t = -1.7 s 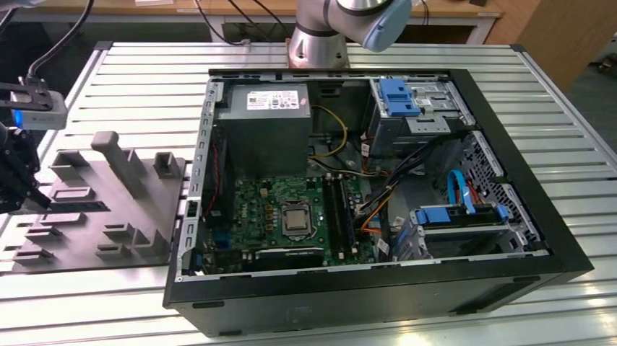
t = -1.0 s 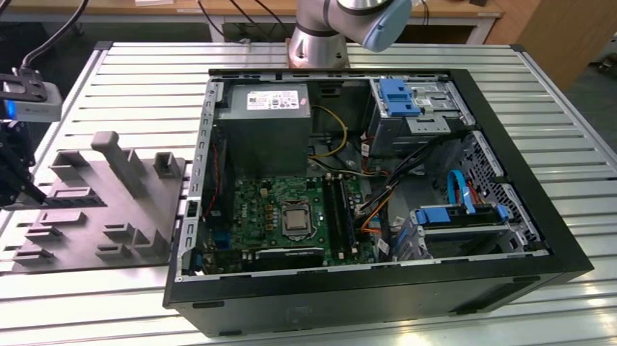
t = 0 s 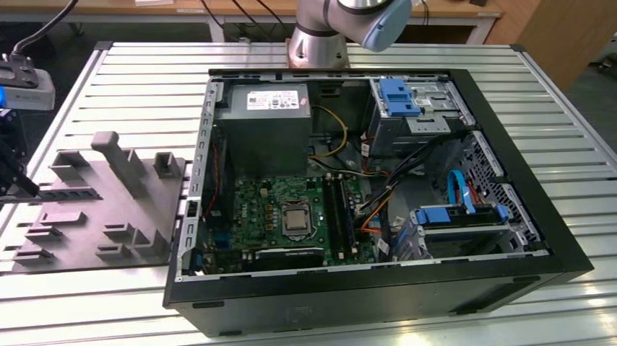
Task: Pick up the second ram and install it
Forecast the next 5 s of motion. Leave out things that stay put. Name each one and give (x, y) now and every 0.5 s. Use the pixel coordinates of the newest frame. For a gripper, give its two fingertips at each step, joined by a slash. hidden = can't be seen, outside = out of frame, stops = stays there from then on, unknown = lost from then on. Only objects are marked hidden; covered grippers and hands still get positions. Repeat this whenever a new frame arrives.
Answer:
blue RAM stick: (44, 195) (41, 190) (37, 185) (33, 181) (28, 176) (24, 172) (20, 167) (15, 162) (10, 157) (5, 152) (2, 149)
gripper: (34, 205)/(34, 206) (30, 200)/(29, 201) (25, 196)/(24, 197) (21, 191)/(20, 192) (16, 187)/(15, 188) (11, 182)/(10, 183) (5, 177)/(5, 178) (1, 172)/outside outside outside outside

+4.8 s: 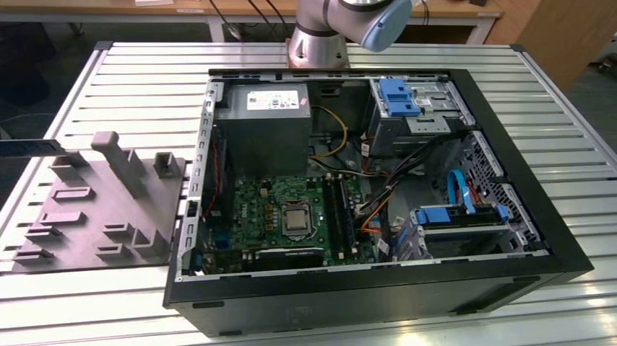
blue RAM stick: (2, 149) hidden hidden hidden hidden hidden hidden (9, 138) (12, 138) (19, 138) (28, 138)
gripper: outside outside outside outside outside outside outside outside (6, 147)/(5, 148) (15, 147)/(14, 148) (22, 146)/(21, 147)

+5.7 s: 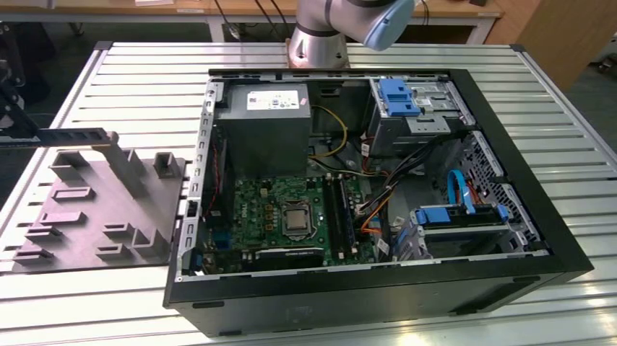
blue RAM stick: (39, 137) (46, 137) (53, 137) (60, 137) (68, 136) (78, 136) (89, 136) (101, 136) (112, 136) (124, 136) (135, 135)
gripper: (32, 146)/(31, 147) (39, 146)/(38, 147) (45, 146)/(45, 147) (53, 145)/(52, 146) (62, 145)/(61, 146) (71, 145)/(70, 146) (81, 144)/(80, 145) (92, 144)/(91, 145) (103, 144)/(102, 145) (114, 143)/(113, 144) (124, 143)/(124, 144)

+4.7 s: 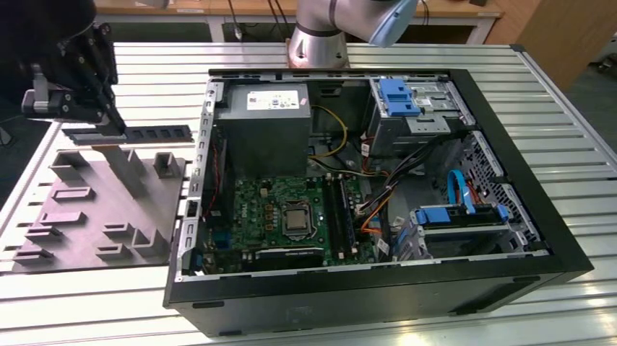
blue RAM stick: (128, 136) (140, 135) (152, 135) (163, 134) (174, 134) (186, 134) (197, 133) (208, 133) (219, 133) (230, 132) (242, 132)
gripper: (118, 143)/(117, 144) (129, 143)/(129, 144) (141, 142)/(141, 143) (152, 142)/(152, 143) (164, 142)/(163, 143) (175, 141)/(174, 142) (186, 141)/(186, 142) (197, 140)/(197, 141) (209, 140)/(209, 141) (221, 140)/(221, 141) (233, 139)/(233, 140)

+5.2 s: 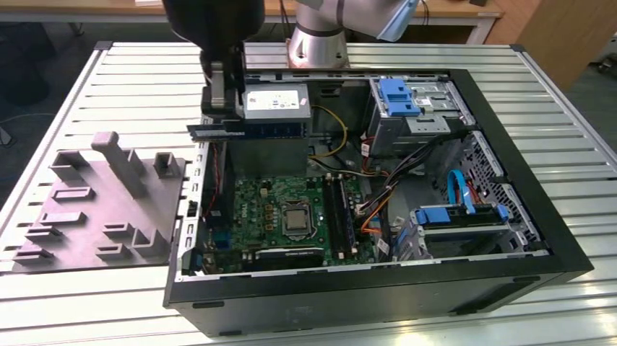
blue RAM stick: (247, 132) (258, 131) (270, 131) (280, 131) (288, 131) (288, 131) (289, 132) (290, 133) stops
gripper: (238, 139)/(238, 140) (249, 139)/(249, 140) (261, 138)/(261, 139) (274, 138)/(274, 139) (281, 138)/(281, 139) (281, 138)/(281, 139) (282, 139)/(282, 140) (285, 140)/(285, 141) stops

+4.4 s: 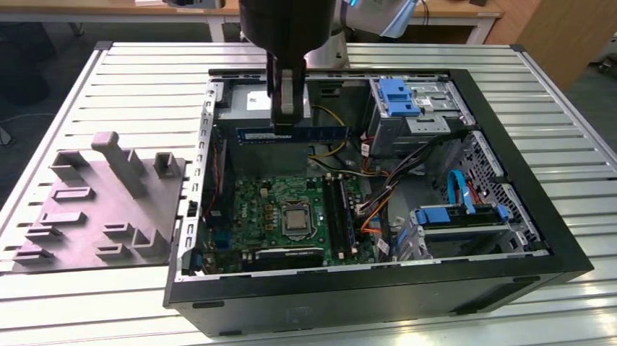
blue RAM stick: (292, 135) (292, 136) (293, 138) (293, 140) (293, 143) (293, 145) (293, 147) (294, 148) (294, 150) stops
gripper: (287, 142)/(286, 143) (287, 144)/(287, 145) (287, 146)/(287, 147) (287, 149)/(287, 150) (287, 151)/(287, 152) (287, 153)/(287, 154) (287, 155)/(287, 156) (288, 158)/(288, 159) (289, 159)/(289, 160) stops

